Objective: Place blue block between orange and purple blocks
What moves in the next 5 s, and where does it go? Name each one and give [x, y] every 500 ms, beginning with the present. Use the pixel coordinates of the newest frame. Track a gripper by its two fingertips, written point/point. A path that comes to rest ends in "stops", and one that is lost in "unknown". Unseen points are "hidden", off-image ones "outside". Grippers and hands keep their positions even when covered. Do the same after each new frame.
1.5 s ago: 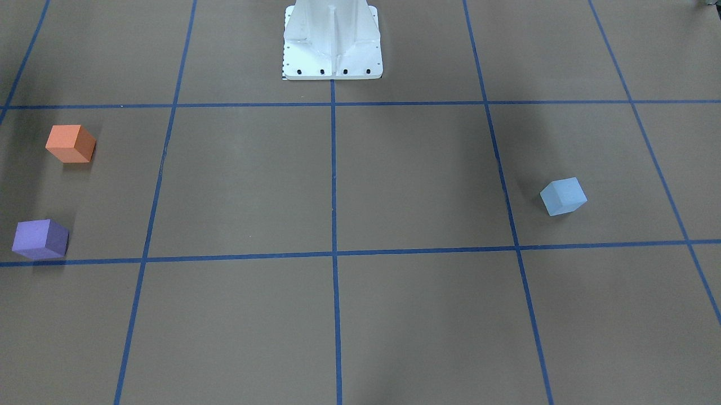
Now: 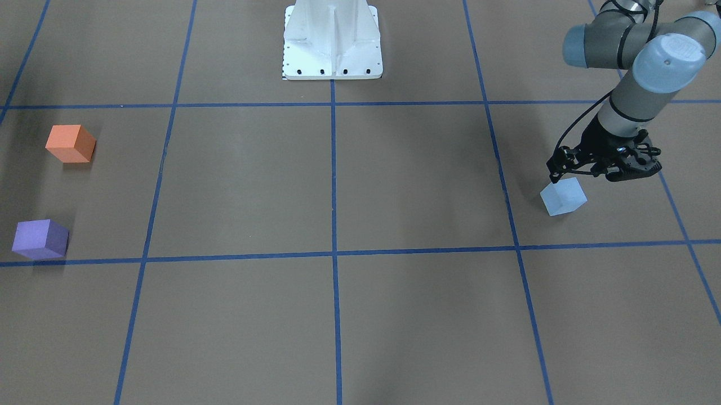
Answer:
light blue block: [563, 197] [563, 197] [563, 197] [567, 198] [532, 199] [448, 198] [364, 197] [340, 198] [335, 199] stops
robot's left gripper: [591, 175]/[553, 180] [586, 186]/[549, 190] [578, 192]/[543, 195] [575, 195]/[551, 198] [566, 195]/[543, 197] [467, 182]/[443, 181] [367, 189]/[342, 188] [347, 201]/[324, 199] [346, 198]/[320, 196] [350, 193]/[308, 191] [404, 194]/[357, 194]
robot's right gripper: outside outside outside outside outside outside outside outside outside [14, 152]/outside [174, 137]/[118, 141]

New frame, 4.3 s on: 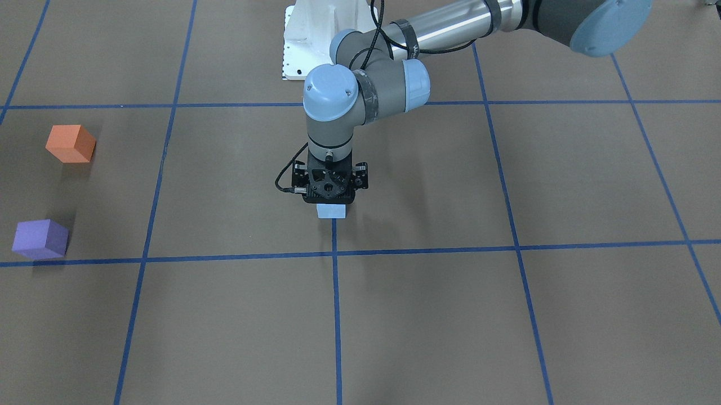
light blue block: [331, 200] [331, 200] [331, 200] [331, 200] [331, 200] [331, 200] [331, 200] [331, 200] [319, 182] [198, 166] [98, 172]
robot's left gripper: [350, 194]/[311, 193] [377, 193]/[331, 192] [490, 189]/[443, 187] [585, 178]/[536, 175] [599, 178]/[549, 175] [600, 179]/[551, 176] [600, 180]/[551, 177] [600, 181]/[551, 178] [600, 180]/[551, 177] [609, 179]/[560, 175] [665, 178]/[613, 170]
robot's right gripper: outside [116, 141]/[60, 146] [277, 141]/[223, 143] [351, 181]/[305, 179] [350, 192]/[308, 191] [344, 196]/[304, 198] [346, 197]/[308, 199] [343, 201]/[314, 203] [336, 187]/[311, 187] [224, 163]/[193, 164] [73, 161]/[40, 165]

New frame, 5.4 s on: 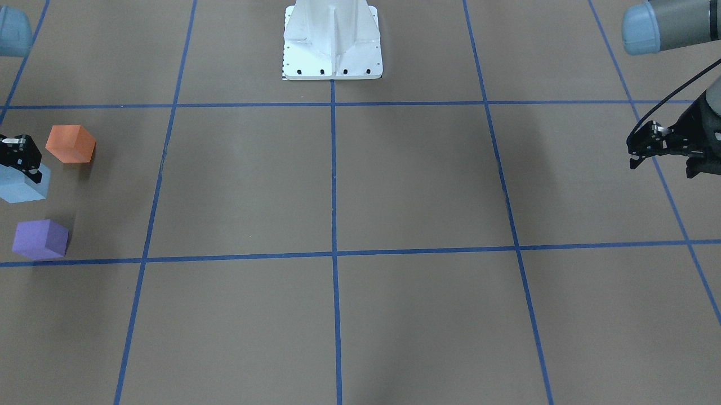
light blue block: [24, 182] [29, 185] [40, 183] [51, 182] [56, 183] stops
robot's left gripper: [685, 175]/[633, 166] [685, 175]/[633, 166] [685, 176]/[633, 167] [685, 178]/[633, 169] [685, 178]/[633, 169] [685, 178]/[633, 170] [685, 179]/[633, 170] [687, 179]/[634, 170] outside/[687, 165] outside outside
robot's right gripper: [37, 179]/[5, 182] [36, 186]/[7, 189] [51, 184]/[23, 186] [64, 182]/[37, 184] [69, 184]/[43, 185] [70, 184]/[45, 185] [75, 183]/[38, 184] [71, 175]/[26, 179] outside outside outside

